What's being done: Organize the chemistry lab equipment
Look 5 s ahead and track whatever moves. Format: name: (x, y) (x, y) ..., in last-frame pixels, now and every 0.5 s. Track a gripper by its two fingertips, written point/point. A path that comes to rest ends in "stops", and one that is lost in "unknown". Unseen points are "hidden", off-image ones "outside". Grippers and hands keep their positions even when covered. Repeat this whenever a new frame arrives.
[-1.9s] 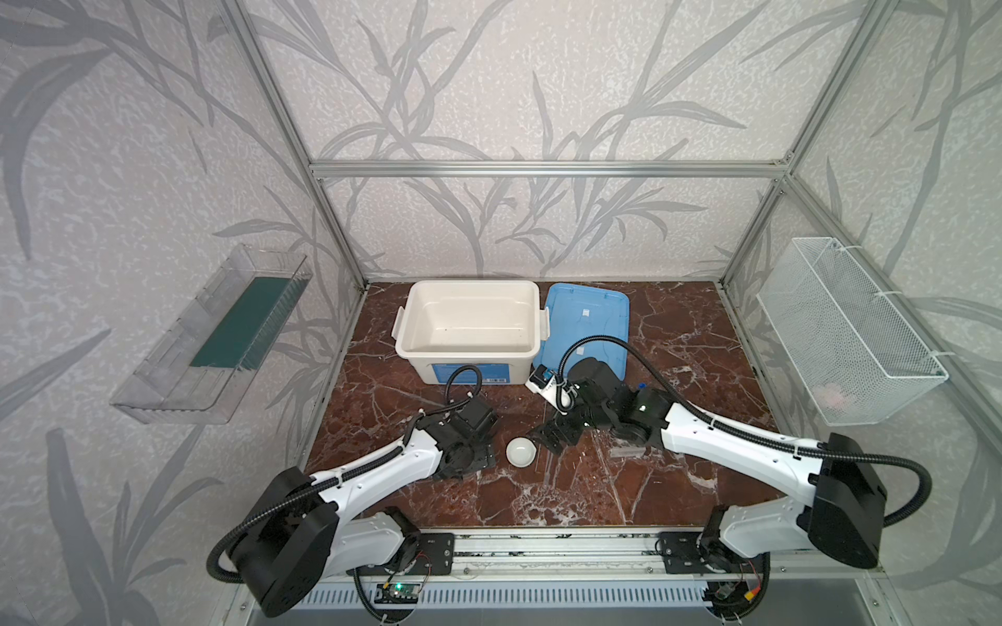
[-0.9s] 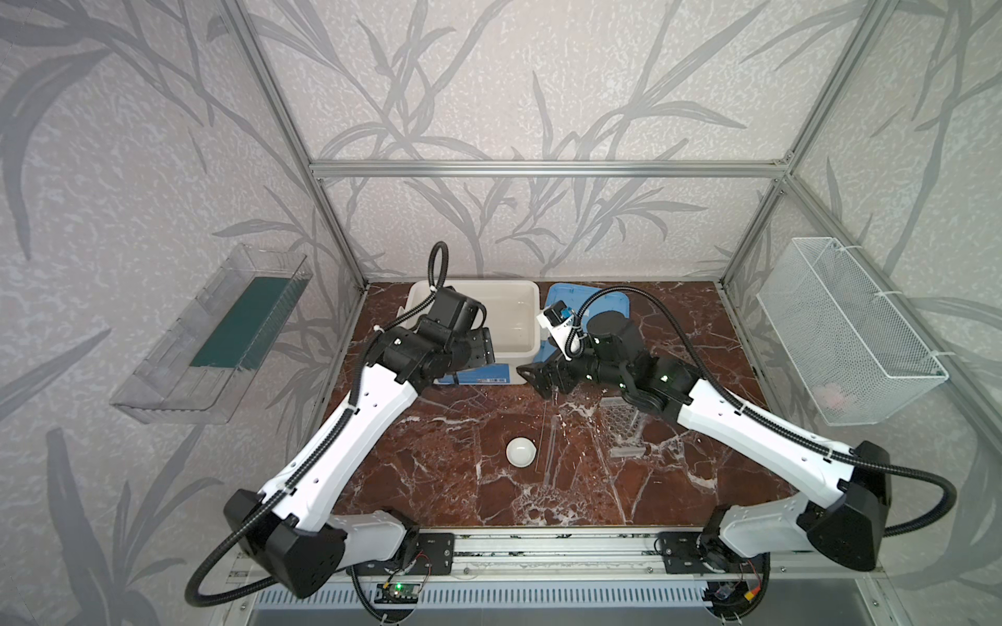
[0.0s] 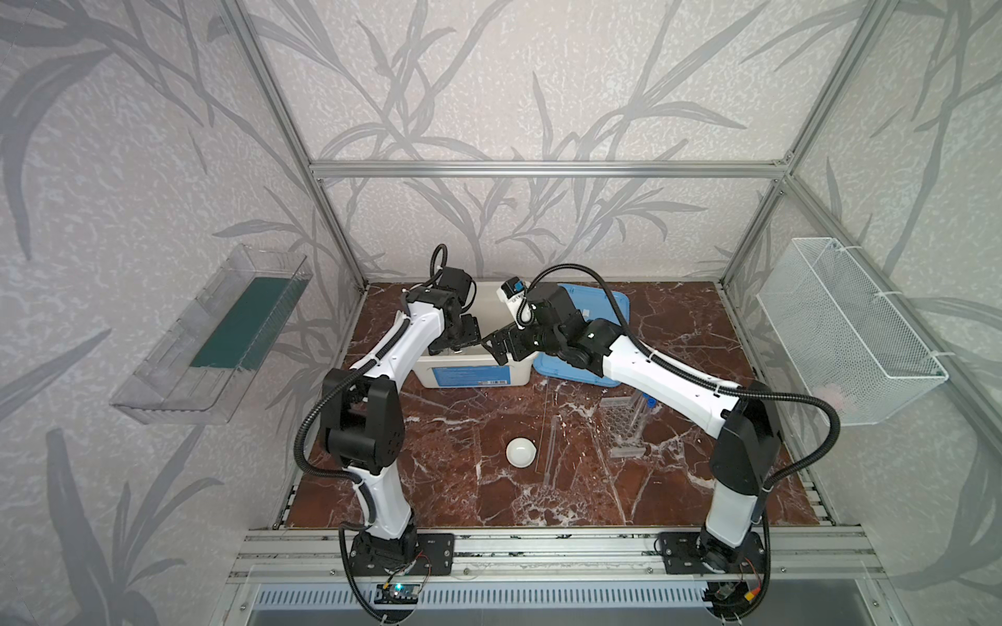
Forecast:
robot's left gripper: (444, 348)/(473, 341) (448, 339)/(476, 332) (458, 330)/(485, 324) (460, 341)/(485, 335) (460, 345)/(485, 339) (457, 347)/(488, 340) (450, 330)/(485, 321) (455, 305)/(497, 305) (494, 384)/(520, 413) (509, 423)/(524, 460) (518, 432)/(529, 470)
robot's right gripper: (483, 341)/(516, 323) (484, 339)/(517, 322) (486, 337)/(519, 321) (485, 340)/(516, 323) (486, 342)/(517, 326) (490, 343)/(521, 326) (497, 334)/(529, 316) (534, 349)/(562, 323) (565, 415)/(586, 384) (574, 429)/(596, 398) (574, 426)/(597, 393)

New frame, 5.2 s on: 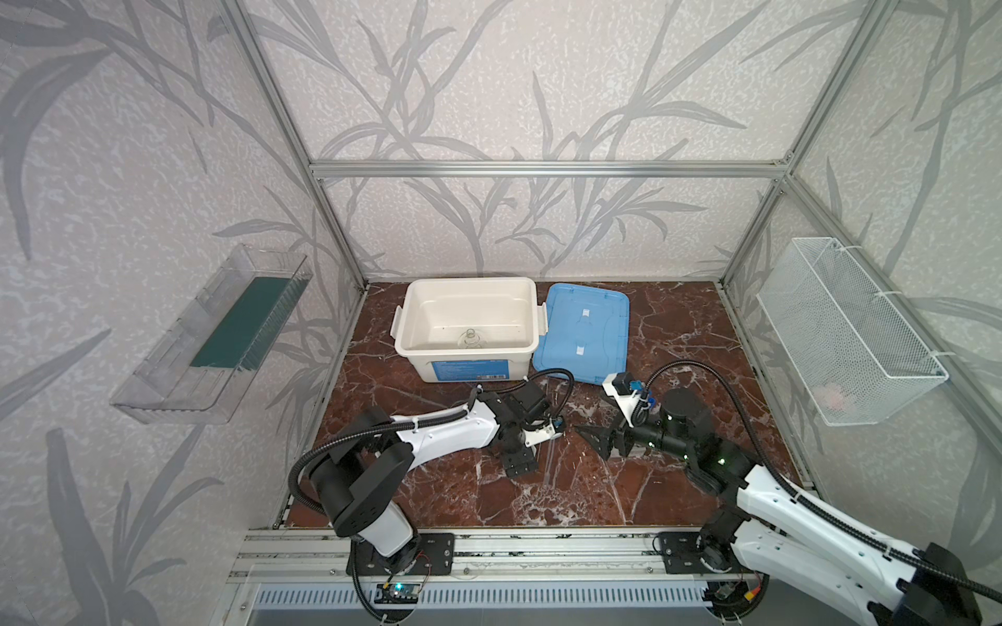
robot's left gripper: (517, 435)/(527, 471) (520, 440)/(529, 470) (521, 444)/(528, 469) (518, 443)/(526, 467) (513, 412)/(526, 436) (483, 337)/(506, 348) (434, 331)/(459, 333) (432, 345)/(456, 347) (437, 355)/(460, 356) (443, 362)/(466, 361) (444, 368)/(466, 368)
robot's right gripper: (576, 427)/(598, 396) (577, 426)/(601, 394) (578, 424)/(602, 393) (577, 425)/(602, 394) (574, 421)/(599, 390) (540, 374)/(566, 343) (482, 343)/(509, 317) (475, 351)/(503, 328) stops

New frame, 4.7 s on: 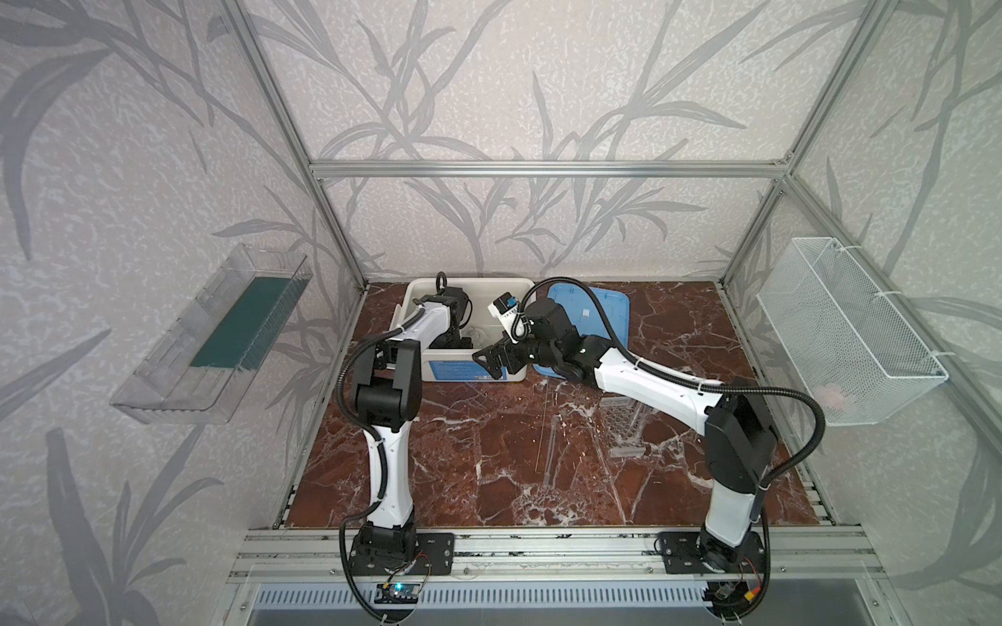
thin glass tube: (543, 437) (543, 437) (543, 437) (543, 437) (543, 437) (543, 437) (543, 437) (543, 437) (542, 438) (542, 438) (526, 423)
robot's left gripper: (444, 368)/(466, 368) (444, 363)/(466, 362) (439, 363)/(470, 361) (431, 330)/(469, 327) (469, 334)/(506, 335) (518, 411)/(538, 415) (535, 425)/(545, 427) (542, 418)/(548, 420) (535, 427)/(538, 428) (535, 432)/(536, 432) (528, 434)/(528, 434)
robot's right gripper: (473, 356)/(502, 335) (473, 355)/(502, 334) (476, 351)/(505, 330) (488, 342)/(518, 321) (550, 350)/(584, 328) (598, 409)/(629, 395) (597, 390)/(624, 381) (618, 404)/(646, 396) (608, 409)/(634, 399) stops

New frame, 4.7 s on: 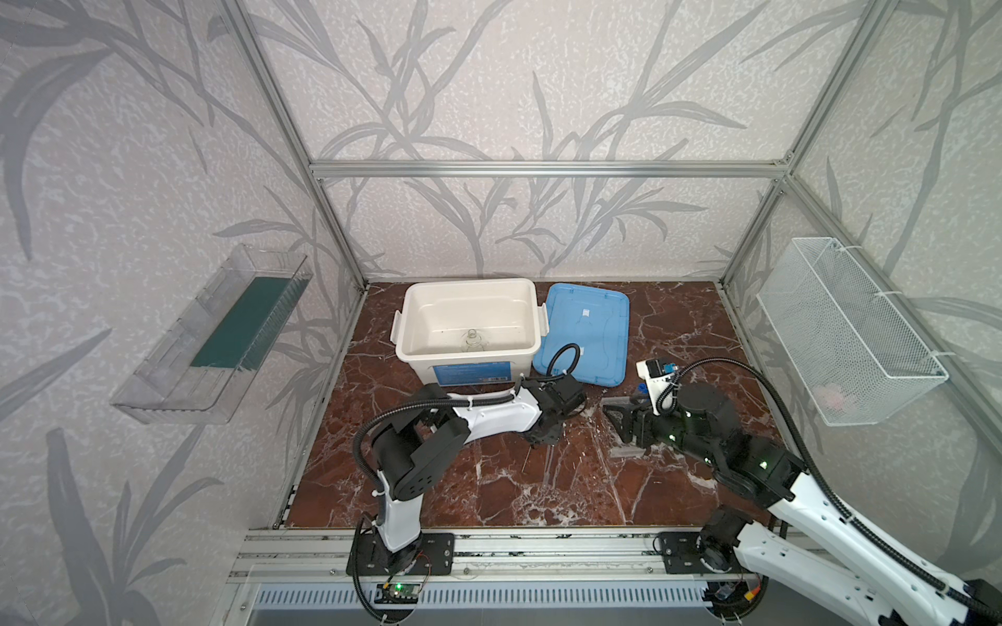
thin glass tube: (542, 438) (516, 412) (490, 387) (449, 338) (443, 335) hidden hidden hidden hidden hidden hidden
robot's left gripper: (534, 432)/(535, 432) (530, 423)/(531, 424) (510, 364)/(511, 364) (478, 317)/(478, 317) (471, 326)/(471, 326) (474, 343)/(474, 344) (478, 353)/(478, 353) (479, 358)/(479, 358) (479, 360)/(480, 364) (476, 346)/(478, 354) (470, 296)/(481, 320)
robot's right gripper: (604, 408)/(630, 398) (597, 406)/(624, 395) (586, 387)/(611, 373) (543, 339)/(567, 321) (525, 320)/(548, 300) (522, 325)/(543, 308) (521, 326)/(542, 310) (515, 336)/(536, 321) (512, 340)/(533, 324) (513, 340)/(535, 323) (534, 336)/(565, 311)

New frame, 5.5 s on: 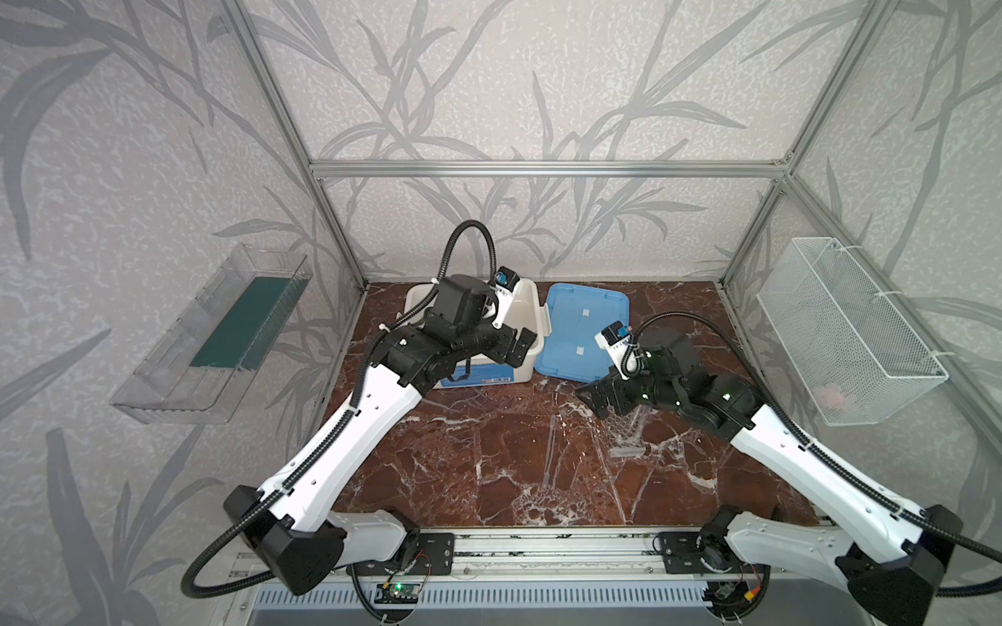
clear pipette: (549, 448) (549, 448) (549, 448) (549, 448) (549, 447) (535, 444) (523, 410) hidden hidden hidden hidden
robot's left gripper: (496, 315)/(535, 336) (521, 397)/(551, 401) (538, 412)/(559, 413) (543, 415)/(558, 417) (542, 416)/(552, 418) (541, 418)/(542, 418) (535, 393)/(535, 393) (507, 302)/(507, 302) (514, 306)/(515, 306) (520, 314)/(520, 314) (522, 330)/(524, 329)
robot's right gripper: (576, 393)/(608, 372) (583, 410)/(608, 395) (578, 415)/(608, 397) (579, 418)/(609, 399) (581, 417)/(611, 397) (579, 416)/(609, 397) (575, 404)/(605, 383) (550, 352)/(582, 336) (527, 322)/(561, 310) (522, 334)/(554, 320) (522, 334)/(555, 320)

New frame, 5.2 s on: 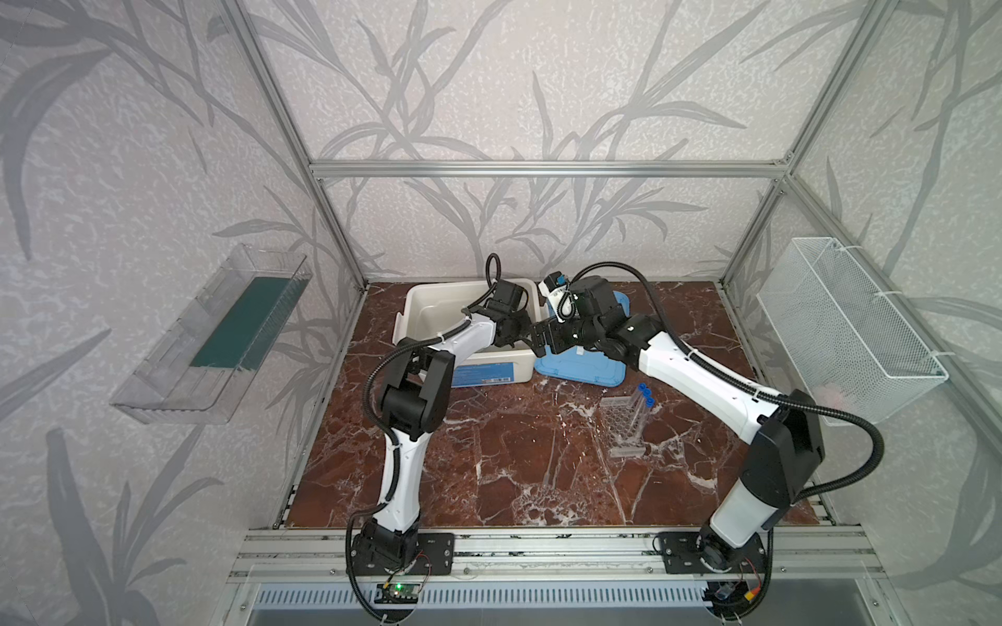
robot's left gripper: (521, 331)/(525, 330) (521, 337)/(526, 335) (510, 329)/(528, 324) (498, 305)/(535, 295) (506, 365)/(547, 369) (514, 442)/(545, 451) (532, 472)/(552, 480) (534, 477)/(545, 482) (539, 476)/(540, 476) (545, 440)/(545, 440) (528, 366)/(528, 366)
robot's right gripper: (522, 335)/(555, 321) (527, 343)/(559, 329) (531, 341)/(564, 325) (559, 341)/(595, 324) (579, 402)/(610, 378) (585, 435)/(610, 408) (592, 437)/(619, 410) (592, 434)/(621, 408) (595, 434)/(623, 407) (595, 423)/(625, 398) (581, 375)/(615, 360)

